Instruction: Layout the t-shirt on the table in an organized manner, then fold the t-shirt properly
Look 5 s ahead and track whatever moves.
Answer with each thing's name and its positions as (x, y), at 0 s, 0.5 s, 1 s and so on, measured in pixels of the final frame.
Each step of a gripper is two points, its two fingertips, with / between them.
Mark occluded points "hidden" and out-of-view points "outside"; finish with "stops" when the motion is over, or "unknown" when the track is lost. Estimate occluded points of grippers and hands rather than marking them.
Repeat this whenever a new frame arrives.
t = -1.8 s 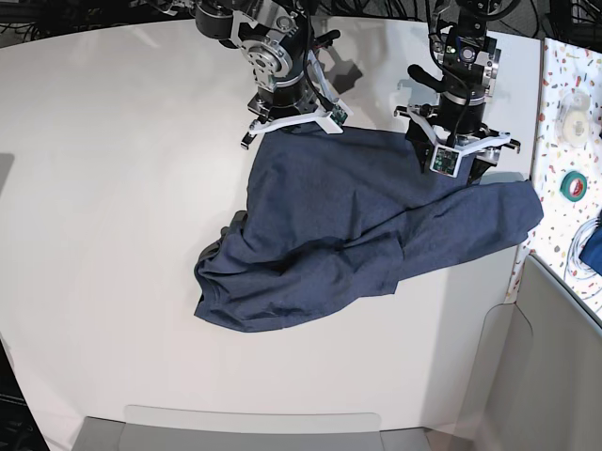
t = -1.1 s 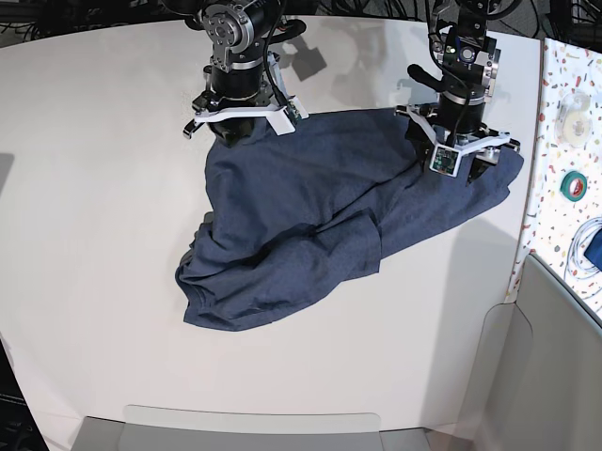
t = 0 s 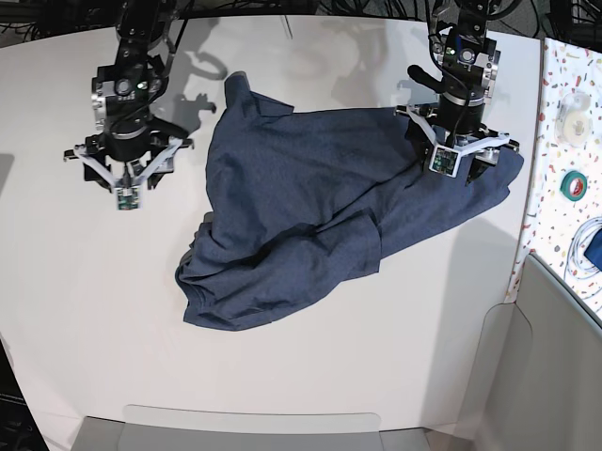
dark blue t-shirt: (319, 202) (319, 202) (319, 202) (320, 201) (321, 200) (321, 200) (322, 201) (322, 201) (310, 191) (282, 179) (245, 176)
robot's left gripper: (460, 181)/(426, 171) (460, 181)/(426, 171) (459, 179)/(426, 169) (460, 179)/(426, 169) (460, 179)/(426, 169) (460, 179)/(426, 169) (460, 179)/(426, 169) (460, 178)/(426, 168) (475, 179)/(441, 171) stops
robot's right gripper: (153, 178)/(121, 180) (203, 220)/(177, 218) (185, 235)/(161, 231) (199, 235)/(175, 232) (220, 232)/(196, 232) (228, 232)/(202, 233) (231, 232)/(206, 232) (224, 235)/(223, 235) (183, 234)/(181, 234) (132, 202)/(130, 203) (101, 216)/(99, 217)

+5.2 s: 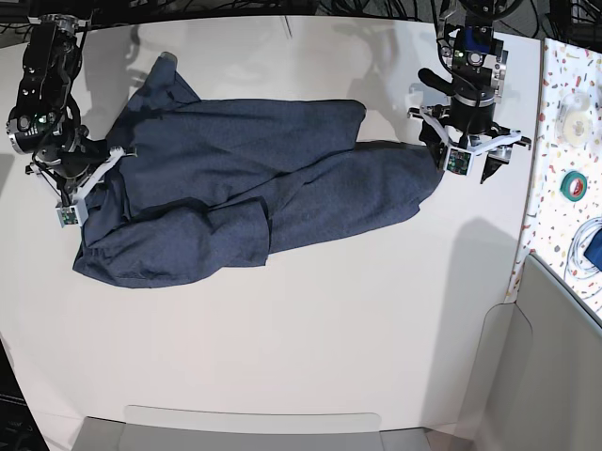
dark blue t-shirt: (235, 178) (232, 178) (232, 178) (231, 182) (237, 185) (263, 195) stops
robot's left gripper: (475, 179)/(441, 170) (474, 178)/(440, 170) (472, 171)/(439, 162) (472, 171)/(438, 162) (473, 171)/(440, 162) (473, 172)/(440, 163) (473, 171)/(440, 162) (473, 168)/(440, 159) stops
robot's right gripper: (112, 179)/(108, 179) (84, 164)/(42, 165) (95, 154)/(59, 160) (105, 190)/(79, 183) (133, 212)/(104, 210) (195, 229)/(163, 235) (190, 227)/(154, 238) (177, 244)/(144, 247) (163, 267)/(133, 267) (193, 268)/(164, 268) (193, 262)/(191, 262)

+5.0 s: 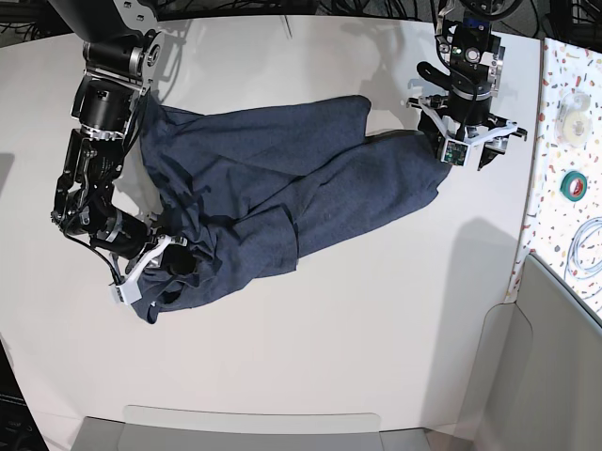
dark blue t-shirt: (265, 195) (262, 193) (241, 172) (222, 156) (206, 147) (201, 144) (201, 144) (201, 144) (201, 144) (198, 150) (195, 157)
robot's left gripper: (473, 166)/(440, 157) (472, 166)/(440, 157) (477, 167)/(445, 158) (479, 168)/(446, 158) (480, 176)/(447, 166) (476, 172)/(443, 163) (479, 166)/(446, 157) stops
robot's right gripper: (193, 262)/(191, 262) (176, 241)/(173, 242) (92, 198)/(90, 198) (57, 126)/(46, 126) (55, 166)/(20, 165) (163, 252)/(130, 266) (189, 234)/(162, 258) (226, 202)/(203, 228) (216, 220)/(216, 221) (158, 269)/(157, 270) (195, 313)/(194, 314)

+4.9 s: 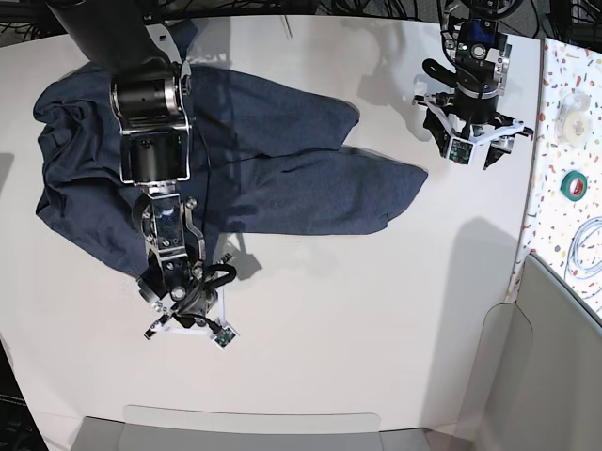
dark blue t-shirt: (196, 155) (194, 163) (194, 165) (194, 165) (194, 166) (194, 167) (194, 167) (195, 167) (195, 167) (195, 167) (224, 182)
robot's left gripper: (479, 165)/(446, 156) (478, 160)/(445, 150) (478, 157)/(445, 147) (476, 154)/(443, 144) (476, 160)/(444, 150) (412, 158)/(411, 157) (308, 118)/(306, 116) (404, 127)/(401, 126) (414, 141)/(411, 141) (315, 117)/(312, 116) (410, 141)/(407, 141)
robot's right gripper: (195, 296)/(194, 297) (147, 344)/(145, 345) (136, 314)/(86, 312) (97, 268)/(97, 268) (108, 245)/(108, 245) (109, 250)/(109, 250) (110, 251)/(110, 251) (109, 254)/(109, 254) (108, 253)/(108, 253) (110, 253)/(110, 253) (105, 253)/(105, 253)

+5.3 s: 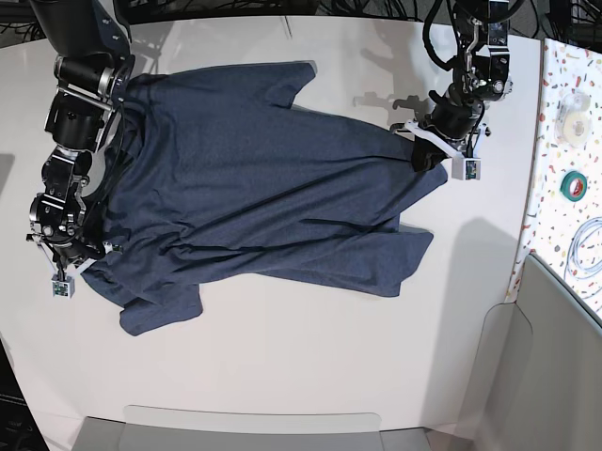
dark blue t-shirt: (246, 193) (245, 193) (243, 193) (243, 193) (243, 193) (243, 193) (243, 193) (240, 190) (239, 188) (238, 185) (221, 180)
robot's left gripper: (422, 137)/(420, 137) (424, 134)/(421, 134) (424, 131)/(421, 131) (424, 130)/(422, 131) (424, 132)/(422, 132) (423, 132)/(420, 132) (423, 132)/(420, 132) (423, 132)/(420, 132) (423, 132)/(421, 132) (416, 129)/(400, 130) (451, 154)/(433, 158)
robot's right gripper: (88, 254)/(88, 254) (56, 267)/(56, 267) (69, 263)/(68, 263) (149, 151)/(149, 150) (112, 123)/(111, 123) (77, 119)/(77, 118) (160, 146)/(160, 146) (89, 122)/(88, 121) (40, 120)/(40, 119) (158, 129)/(157, 129) (170, 119)/(169, 119)

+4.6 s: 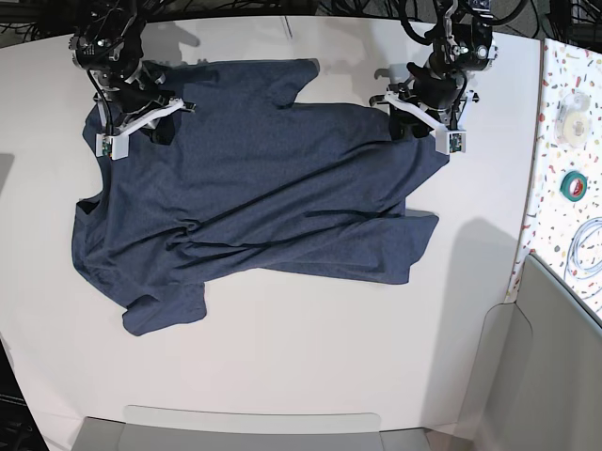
dark blue t-shirt: (237, 184) (217, 179) (195, 173) (195, 173) (195, 173) (195, 173) (195, 173) (195, 173) (195, 173) (193, 174) (202, 185)
robot's left gripper: (412, 129)/(394, 130) (461, 153)/(443, 158) (437, 112)/(418, 122) (413, 115)/(402, 126) (404, 147)/(394, 162) (403, 158)/(392, 173) (394, 148)/(373, 133) (386, 165)/(369, 147) (377, 170)/(376, 170) (353, 250)/(352, 249) (390, 321)/(388, 320)
robot's right gripper: (172, 135)/(171, 135) (154, 119)/(154, 119) (86, 117)/(86, 117) (88, 117)/(87, 117) (88, 115)/(88, 115) (91, 115)/(90, 115) stops

